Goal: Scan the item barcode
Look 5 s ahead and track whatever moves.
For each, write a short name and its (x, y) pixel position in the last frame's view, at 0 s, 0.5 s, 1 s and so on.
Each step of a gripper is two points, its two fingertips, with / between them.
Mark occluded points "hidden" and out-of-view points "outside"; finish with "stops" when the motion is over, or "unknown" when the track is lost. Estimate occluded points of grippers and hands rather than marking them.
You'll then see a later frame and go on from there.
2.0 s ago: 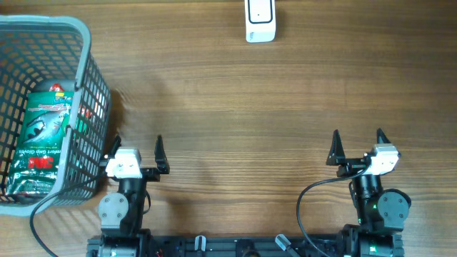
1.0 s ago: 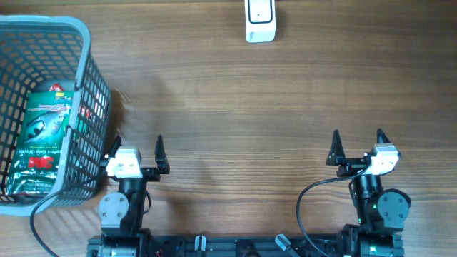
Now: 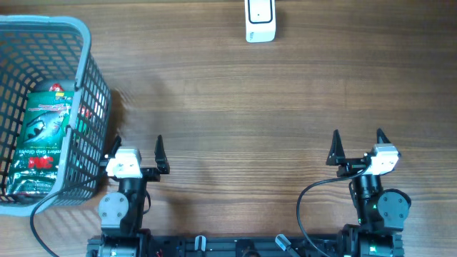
green-lidded jar: (81, 126) (81, 126) (81, 126) (81, 126) (81, 126) (81, 126) (81, 126) hidden (30, 56) (156, 53) (220, 104)
robot's left gripper: (119, 136)/(158, 136) (108, 109)/(152, 111) (122, 55)/(164, 55) outside/(4, 84) (54, 132)/(73, 100) (67, 134)/(87, 104) (62, 132)/(83, 101) (80, 131)/(92, 113) (30, 92)/(43, 70) (164, 72)/(185, 63) (210, 103)/(231, 98)

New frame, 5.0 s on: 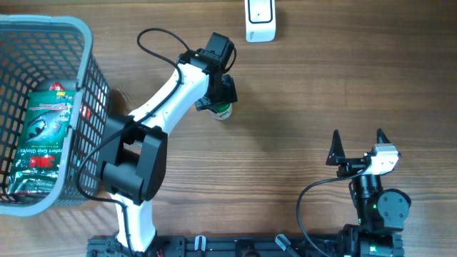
green 3M gloves pack: (43, 142) (43, 142) (43, 142) (44, 141) (35, 131) (24, 118) (31, 77) (132, 57) (180, 118) stops
robot's left gripper: (210, 103)/(231, 98) (151, 66)/(186, 48) (29, 149)/(50, 112) (42, 141)/(73, 117) (37, 142)/(70, 125) (51, 132)/(51, 132) (24, 62)/(24, 62) (158, 52)/(158, 52) (166, 98)/(194, 78) outside/(9, 98) (53, 173)/(65, 145)

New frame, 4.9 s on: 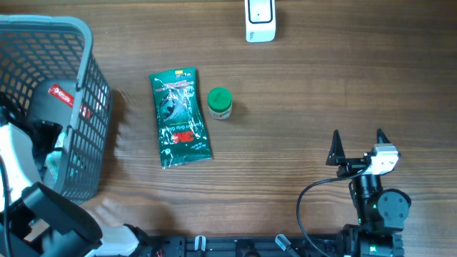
light teal packet: (59, 155) hidden (41, 56) (204, 86) (260, 114) stops
red stick sachet: (70, 101) (70, 101) (70, 101) (70, 101) (70, 101) (70, 101) (70, 101) (72, 101) (45, 73) (233, 65) (277, 100)
robot's left gripper: (41, 166)/(54, 137) (57, 170)/(68, 148) (18, 101)/(27, 85) (231, 75)/(247, 74) (241, 97)/(268, 99) (30, 99)/(42, 79) (67, 110)/(77, 95) (82, 108)/(87, 102) (45, 75)/(45, 75) (231, 64)/(231, 64) (285, 106)/(297, 110)

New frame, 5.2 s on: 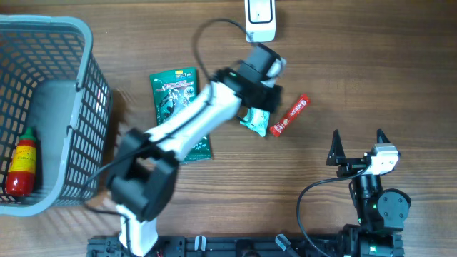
small pink packet: (98, 103) (98, 103) (98, 103) (98, 103) (71, 75) (132, 69) (292, 103) (308, 127) stops
robot's left gripper: (267, 96)/(279, 100) (34, 93)/(45, 80) (82, 110)/(91, 100) (102, 105)/(108, 101) (75, 86)/(76, 86) (165, 54)/(165, 54) (297, 108)/(297, 108) (300, 109)/(313, 120) (49, 51)/(74, 35) outside/(16, 138) (13, 166)/(43, 152)

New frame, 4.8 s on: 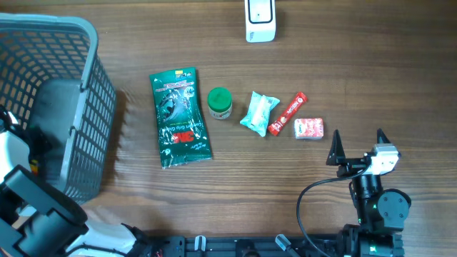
grey plastic basket: (54, 114) (54, 114) (54, 114) (54, 114) (54, 114) (54, 114) (48, 114) (36, 119) (29, 125) stops
red sauce bottle: (25, 161) (39, 156) (25, 91) (147, 76) (195, 86) (201, 102) (206, 105) stops
robot's left gripper: (8, 165)/(39, 148) (32, 157)/(48, 149) (3, 86)/(22, 81) (168, 23)/(184, 27) (186, 82)/(199, 77) (190, 99)/(214, 88) (155, 81)/(178, 65) (148, 85)/(171, 77) (119, 82)/(147, 82) (134, 42)/(161, 49) (142, 25)/(172, 31)
robot's right gripper: (337, 131)/(377, 130) (337, 131)/(377, 130) (337, 131)/(377, 130) (337, 131)/(377, 130) (337, 131)/(377, 130) (337, 131)/(377, 130) (337, 131)/(377, 129) (325, 134)/(365, 126) (322, 133)/(361, 123) (321, 133)/(360, 123) (314, 130)/(350, 115)

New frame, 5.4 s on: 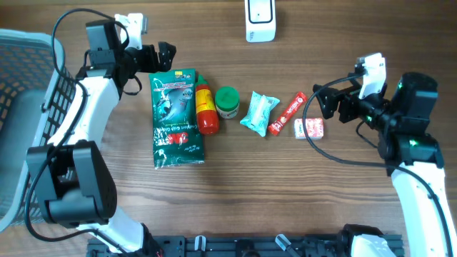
small pink packet: (308, 128) (308, 128) (310, 128) (320, 113) (327, 102) (325, 103) (314, 81) (313, 43) hidden hidden hidden
robot's left gripper: (145, 48)/(174, 50) (137, 51)/(169, 51) stops
robot's right gripper: (315, 87)/(347, 77) (333, 95)/(351, 102) (277, 121)/(283, 123) (322, 132)/(327, 134) (329, 100)/(340, 105) (330, 105)/(336, 108) (322, 107)/(322, 107) (319, 41)/(319, 40) (306, 52)/(306, 52) outside (267, 3)/(268, 2)

